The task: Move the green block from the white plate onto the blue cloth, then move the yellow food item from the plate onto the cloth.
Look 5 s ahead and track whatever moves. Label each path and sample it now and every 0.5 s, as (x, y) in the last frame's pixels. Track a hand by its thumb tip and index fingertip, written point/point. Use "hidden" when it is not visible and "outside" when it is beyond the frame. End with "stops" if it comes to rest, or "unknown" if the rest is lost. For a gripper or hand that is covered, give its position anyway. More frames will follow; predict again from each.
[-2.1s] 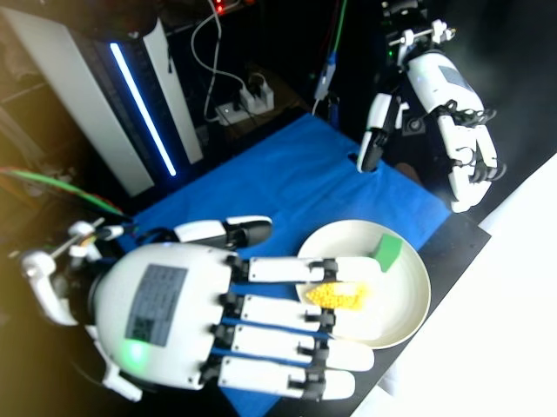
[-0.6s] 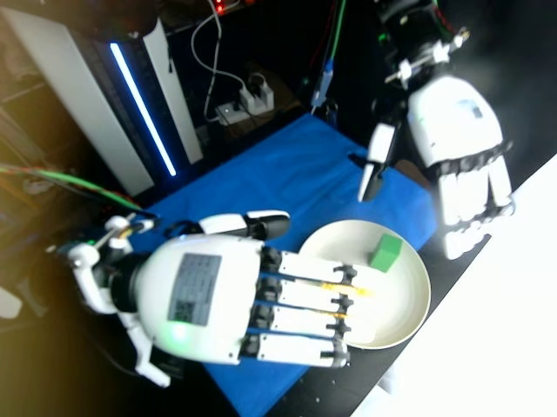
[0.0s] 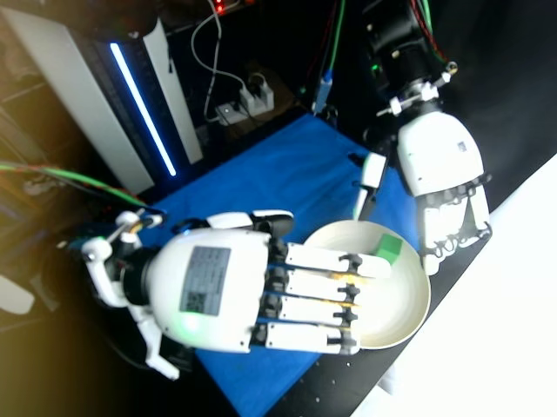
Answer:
green block: (386, 252) (386, 252) (386, 252) (383, 252) (376, 253) (370, 254) (369, 254) (369, 254) (373, 251) (380, 242) (389, 237)
yellow food item: (340, 300) (340, 300) (340, 300) (341, 300) (342, 302) (344, 303) (344, 303) (344, 303) (349, 302) (356, 299) (360, 295)
white plate: (364, 284) (364, 284) (364, 284) (364, 284) (364, 284) (365, 283) (365, 283) (365, 283) (369, 282) (375, 279) (378, 276)
left robot hand: (292, 221)/(390, 268) (294, 219)/(389, 264) (296, 216)/(386, 261) (296, 215)/(385, 259) (297, 213)/(386, 257) (298, 212)/(386, 254) (297, 210)/(386, 253) (296, 208)/(387, 252) (297, 207)/(389, 247) (297, 205)/(389, 243) (298, 205)/(390, 240)
right robot hand: (359, 221)/(431, 273) (349, 226)/(410, 276) (356, 232)/(403, 274) (368, 233)/(401, 267) (380, 231)/(399, 255) (392, 228)/(396, 243) (379, 230)/(392, 259) (363, 239)/(388, 280) (357, 243)/(387, 284) (361, 239)/(388, 274) (371, 232)/(395, 264)

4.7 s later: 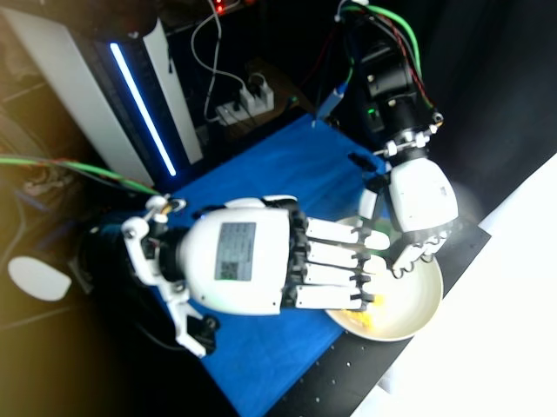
green block: (382, 237) (394, 236) (384, 205) (369, 178) (339, 174) (314, 178) (305, 188) (302, 196) stops
left robot hand: (297, 205)/(389, 242) (298, 204)/(390, 239) (299, 204)/(389, 238) (300, 205)/(387, 241) (297, 214)/(382, 257) (296, 214)/(383, 259) (295, 213)/(382, 259) (295, 213)/(381, 260) (298, 214)/(387, 260) (307, 216)/(402, 259) (315, 215)/(412, 257)
right robot hand: (363, 236)/(389, 267) (377, 228)/(399, 262) (366, 204)/(380, 227) (352, 182)/(357, 197) (324, 172)/(324, 187) (299, 171)/(297, 188) (291, 175)/(289, 194) (280, 171)/(290, 201) (273, 157)/(306, 200) (295, 142)/(346, 179) (336, 132)/(403, 165)

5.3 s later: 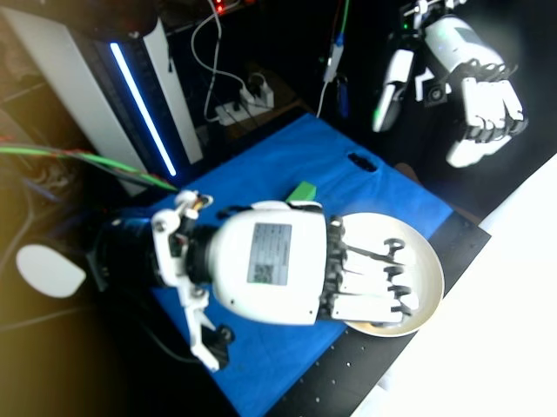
yellow food item: (361, 294) (361, 294) hidden hidden hidden hidden hidden hidden hidden hidden (264, 227)
left robot hand: (321, 211)/(414, 255) (336, 212)/(429, 248) (341, 226)/(432, 264) (344, 242)/(432, 278) (340, 260)/(414, 290) (341, 271)/(396, 301) (346, 275)/(383, 296) (350, 250)/(393, 270) (316, 235)/(354, 251) (281, 220)/(315, 232) (252, 206)/(287, 215)
right robot hand: (377, 130)/(452, 162) (367, 120)/(496, 140) (371, 117)/(500, 127) (372, 114)/(501, 116) (368, 116)/(490, 116) (363, 120)/(481, 120) (362, 123)/(479, 120) (352, 126)/(475, 133) (351, 132)/(467, 149) (350, 138)/(458, 165) (348, 141)/(452, 175)

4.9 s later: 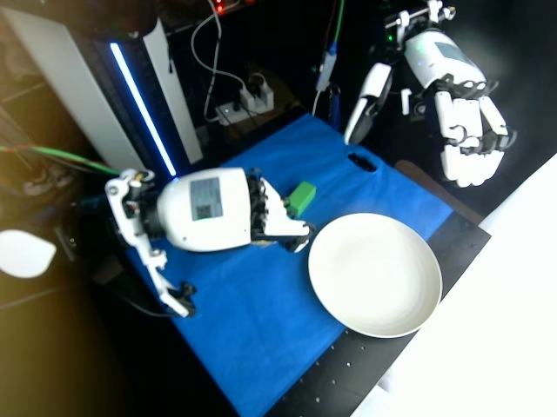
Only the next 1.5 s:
left robot hand: (254, 208)/(284, 217) (245, 194)/(300, 206) (237, 180)/(317, 194) (231, 171)/(327, 188)
right robot hand: (349, 143)/(452, 178) (342, 130)/(453, 165) (335, 117)/(455, 151) (331, 109)/(456, 143)

